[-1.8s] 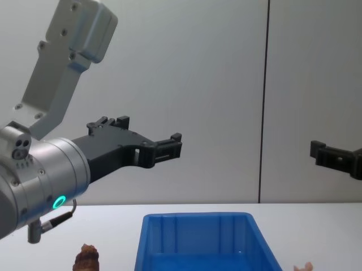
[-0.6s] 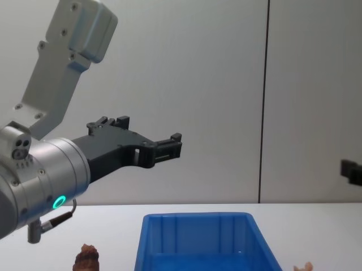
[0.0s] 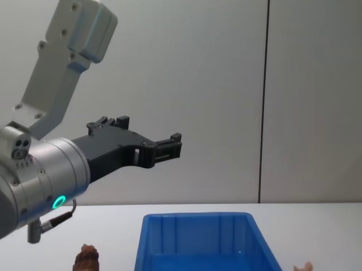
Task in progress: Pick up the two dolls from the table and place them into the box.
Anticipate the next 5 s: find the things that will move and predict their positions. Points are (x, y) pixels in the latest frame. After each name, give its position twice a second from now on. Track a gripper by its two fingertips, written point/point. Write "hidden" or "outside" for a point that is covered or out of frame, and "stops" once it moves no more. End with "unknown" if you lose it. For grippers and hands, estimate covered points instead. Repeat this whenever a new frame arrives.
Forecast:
blue toy figure: hidden hidden hidden hidden hidden (346, 231) (297, 195) (236, 218) (175, 259) (172, 256) (172, 256)
right gripper: outside outside outside outside outside outside (296, 192)/(310, 187) (242, 202)/(260, 194) (215, 220)/(242, 203) (250, 220)/(286, 201) (303, 242)/(339, 223)

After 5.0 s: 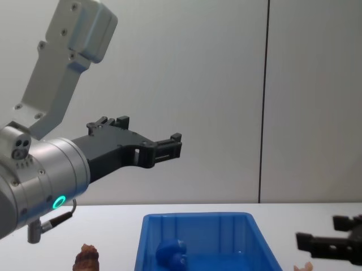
pink toy pig: (305, 269) (305, 269) (305, 269) (305, 269) (309, 267) (313, 244) (294, 219) (258, 243) (230, 261) hidden hidden
left gripper: (123, 123)/(176, 141) (123, 123)/(176, 141) (123, 123)/(176, 141) (123, 123)/(176, 141) (123, 123)/(176, 141) (123, 123)/(176, 141) (123, 123)/(176, 141) (123, 123)/(176, 141) (123, 123)/(176, 141) (123, 123)/(176, 142) (117, 129)/(171, 147)
right gripper: (303, 242)/(339, 223) outside outside outside outside outside (297, 222)/(320, 212) (259, 219)/(284, 206) (233, 217)/(262, 201) (257, 215)/(289, 199) (278, 214)/(313, 197)

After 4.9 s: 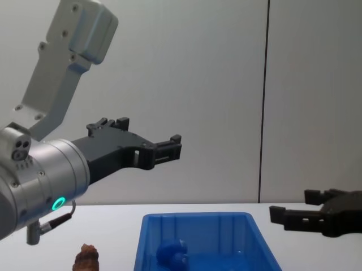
brown toy lion: (86, 263) (86, 263) (86, 263) (86, 263) (86, 263) (87, 262) (91, 261) (103, 243) (126, 183) (166, 210) (202, 251)
left gripper: (123, 124)/(176, 142) (94, 148)/(150, 168) (69, 192)/(128, 211) (52, 235)/(112, 253) (52, 262)/(110, 270) (61, 270)/(107, 270) (74, 270)/(100, 270) (83, 255)/(108, 259) (107, 192)/(129, 202) (147, 168)/(173, 178) (156, 156)/(199, 172)
right gripper: (276, 215)/(311, 197) (287, 213)/(321, 196) (291, 212)/(325, 195) stops

